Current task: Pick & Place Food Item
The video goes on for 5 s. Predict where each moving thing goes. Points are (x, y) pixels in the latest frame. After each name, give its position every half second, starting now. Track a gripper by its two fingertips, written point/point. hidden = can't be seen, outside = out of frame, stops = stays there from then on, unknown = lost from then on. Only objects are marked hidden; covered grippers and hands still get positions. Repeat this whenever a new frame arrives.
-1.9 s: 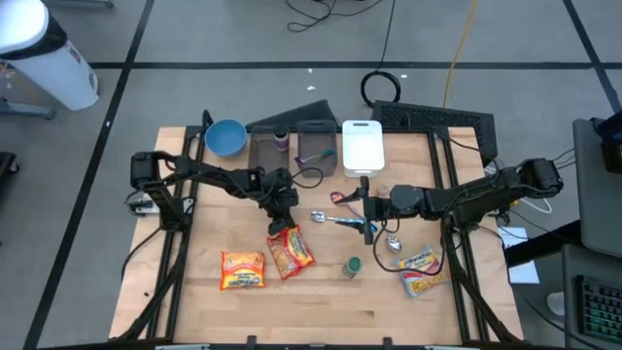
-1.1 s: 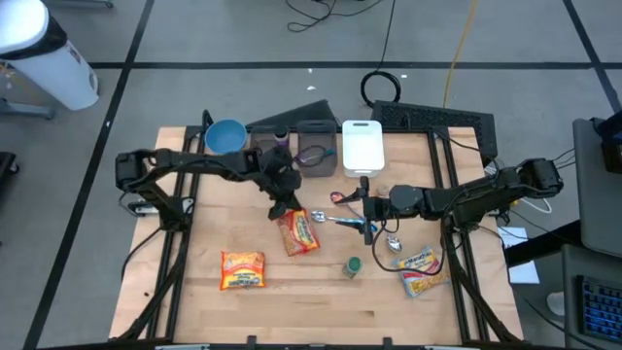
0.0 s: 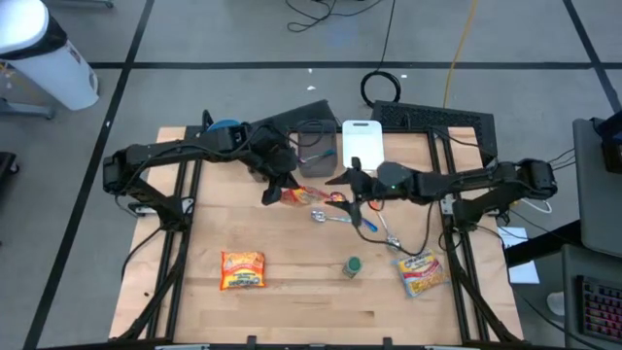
red ramen packet: (304, 196) (303, 196) (301, 197) (300, 199) (300, 200) (300, 199) (307, 187) (321, 167) (342, 158) (363, 149) (356, 155)
robot's left gripper: (298, 188)/(298, 188) (296, 189)/(296, 189) (296, 188)/(296, 188) (296, 188)/(296, 188) (296, 188)/(296, 188) (301, 184)/(300, 187) (301, 167)/(300, 180) (283, 154)/(281, 169) (286, 170)/(284, 183) (291, 173)/(290, 184) (310, 169)/(310, 180)
robot's right gripper: (324, 202)/(325, 185) (303, 200)/(303, 184) (298, 201)/(298, 185) (298, 196)/(298, 188) (298, 190)/(298, 190) (299, 191)/(299, 191) (306, 186)/(306, 186) (336, 160)/(336, 160) (370, 142)/(370, 142) (371, 138)/(371, 138) (356, 150)/(356, 150)

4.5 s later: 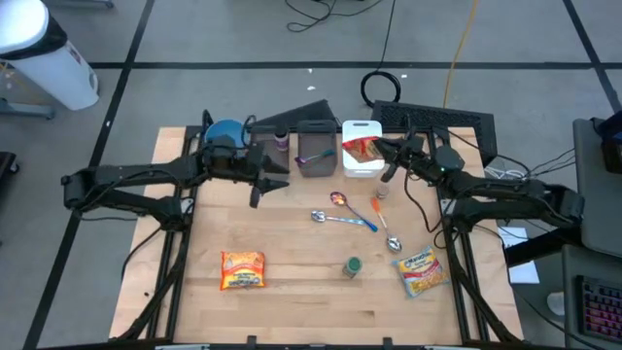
red ramen packet: (363, 149) (356, 155) (350, 160) (344, 166) (345, 166) (345, 166) (341, 166) (338, 165) (337, 165) (335, 168) (330, 175)
robot's left gripper: (291, 173)/(290, 184) (310, 169)/(310, 180) (321, 161)/(321, 173) (326, 166)/(326, 178) (327, 164)/(327, 176) (327, 164)/(327, 176) (327, 167)/(327, 171) (327, 167)/(327, 168) (327, 167)/(327, 168) (326, 168)/(326, 169) (320, 174)/(320, 174)
robot's right gripper: (371, 138)/(371, 138) (356, 150)/(356, 150) (352, 154)/(352, 154) (352, 154)/(352, 154) (352, 154)/(352, 154) (352, 153)/(352, 153) (344, 154)/(344, 154) (343, 156)/(343, 156) (342, 156)/(342, 156) (342, 157)/(342, 156) (340, 166)/(342, 156)

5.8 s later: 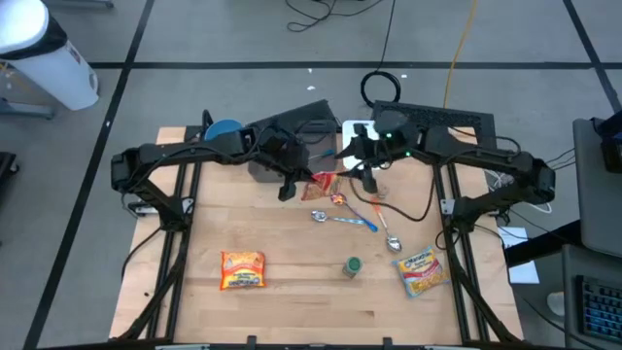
red ramen packet: (321, 186) (319, 188) (320, 189) (320, 188) (321, 187) (324, 188) (336, 176) (354, 143) (359, 130) stops
robot's left gripper: (315, 180)/(315, 180) (314, 183)/(314, 183) (315, 183)/(315, 183) (315, 182)/(315, 183) (318, 178)/(318, 184) (317, 168)/(316, 183) (298, 156)/(298, 173) (296, 179)/(294, 194) (302, 195)/(298, 209) stops
robot's right gripper: (336, 175)/(334, 160) (325, 185)/(322, 171) (325, 182)/(323, 174) (326, 179)/(326, 179) (326, 179)/(326, 179) (327, 177)/(327, 177) (339, 159)/(339, 159) (358, 127)/(358, 127) (359, 117)/(359, 117) (364, 114)/(364, 114) (367, 115)/(367, 115)

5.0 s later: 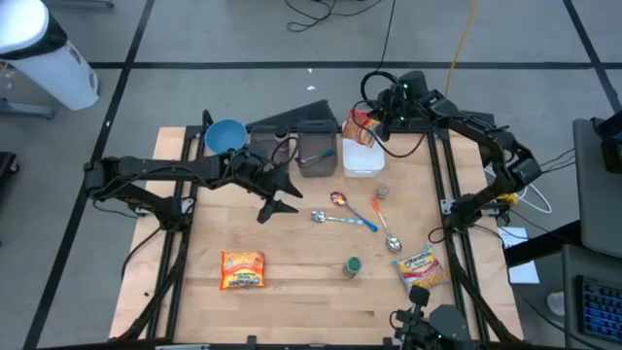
robot's left gripper: (302, 198)/(298, 212) (304, 196)/(299, 210) (304, 196)/(300, 210) (304, 196)/(300, 210) (304, 196)/(300, 210) (304, 196)/(300, 210) (302, 179)/(300, 195) (286, 179)/(284, 194) (273, 186)/(269, 200) (275, 198)/(271, 211) (276, 205)/(271, 219)
robot's right gripper: (367, 115)/(367, 115) (371, 114)/(371, 114) (367, 116)/(367, 116) (362, 119)/(362, 119) (364, 115)/(365, 113) (362, 111)/(367, 102) (356, 110)/(359, 100) (351, 158)/(352, 146) (346, 196)/(343, 183) (331, 206)/(332, 194) (343, 202)/(347, 194)

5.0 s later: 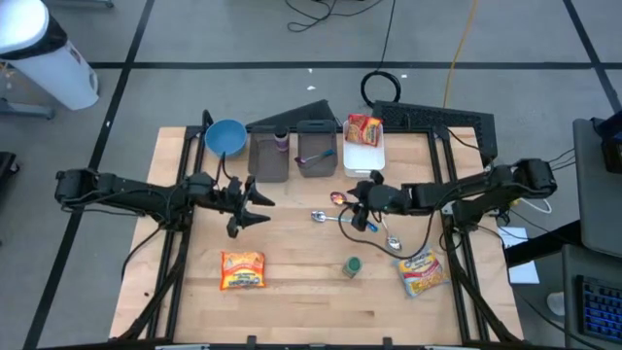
iridescent spoon: (352, 210) (352, 210) (352, 210) (352, 210) (352, 211) (352, 208) (346, 197) (334, 195) (324, 198) stops
robot's left gripper: (276, 205)/(271, 219) (276, 205)/(271, 219) (276, 204)/(271, 218) (276, 205)/(272, 219) (276, 205)/(272, 219) (276, 205)/(272, 219) (276, 199)/(274, 210) (280, 184)/(280, 191) (288, 182)/(290, 188) (292, 188)/(291, 195) (293, 189)/(291, 197)
robot's right gripper: (343, 202)/(347, 194) (343, 205)/(347, 197) (346, 204)/(351, 197) (343, 209)/(348, 201) (345, 207)/(346, 206) (344, 205)/(345, 205) (338, 192)/(338, 192) (325, 188)/(325, 188) (312, 193)/(312, 193) (310, 189)/(311, 189) (311, 186)/(311, 186)

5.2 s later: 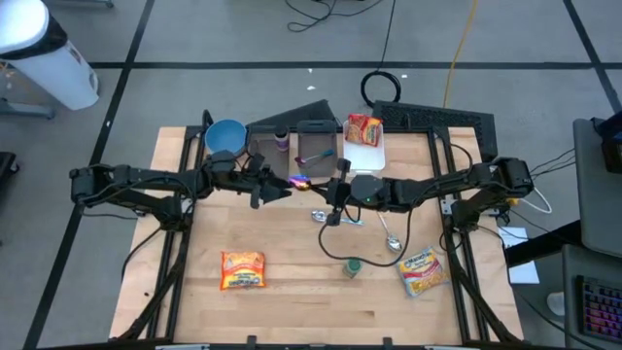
iridescent spoon: (324, 192) (324, 193) (322, 193) (321, 193) (320, 193) (320, 193) (320, 193) (318, 194) (318, 197) (318, 200) (318, 203)
robot's left gripper: (293, 187)/(292, 194) (293, 183)/(292, 190) (295, 183)/(294, 190) (295, 185)/(295, 192) (295, 187)/(295, 190) (295, 188)/(295, 189) (294, 190)/(294, 190) (293, 192)/(293, 192) (290, 196)/(290, 196) (287, 194)/(287, 195) (295, 203)/(295, 203)
robot's right gripper: (311, 188)/(311, 187) (312, 190)/(312, 190) (307, 192)/(308, 191) (308, 187)/(308, 187) (307, 189)/(307, 188) (307, 189)/(307, 189) (305, 194)/(306, 188) (305, 199)/(306, 185) stops

